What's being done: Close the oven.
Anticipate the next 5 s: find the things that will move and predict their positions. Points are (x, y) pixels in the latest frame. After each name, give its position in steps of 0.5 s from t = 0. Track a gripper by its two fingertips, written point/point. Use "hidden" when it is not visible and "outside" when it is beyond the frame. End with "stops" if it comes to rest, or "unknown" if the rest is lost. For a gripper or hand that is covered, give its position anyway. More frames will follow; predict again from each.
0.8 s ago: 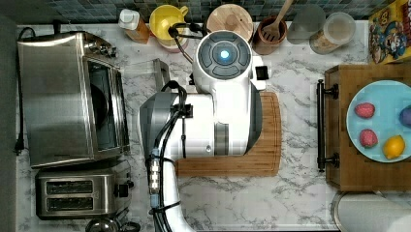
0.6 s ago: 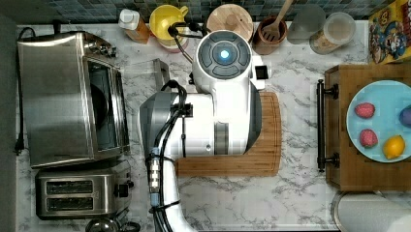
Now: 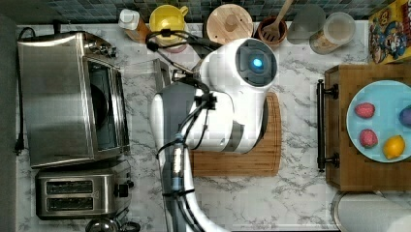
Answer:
glass toaster oven door: (147, 106) (147, 106) (147, 106) (147, 106) (147, 106) (147, 106) (147, 106) (147, 106) (147, 106) (145, 106) (137, 106)
gripper: (194, 85)/(187, 83) (187, 87)/(182, 87) (189, 106)/(186, 106) (187, 105)/(183, 105) (183, 94)/(180, 94) (175, 98)/(171, 99) (173, 100)/(169, 101) (173, 114)/(169, 114) (171, 113)/(167, 113) (168, 112)/(164, 112) (157, 103)/(153, 104)

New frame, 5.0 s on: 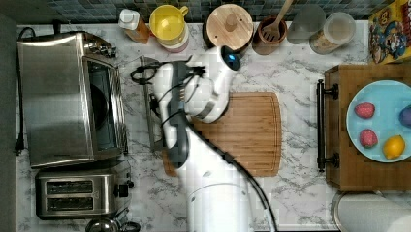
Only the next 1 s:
glass toaster oven door: (137, 106) (125, 107) (112, 108)
gripper: (157, 103)/(153, 104) (144, 99)/(139, 100) (127, 95)/(122, 97)

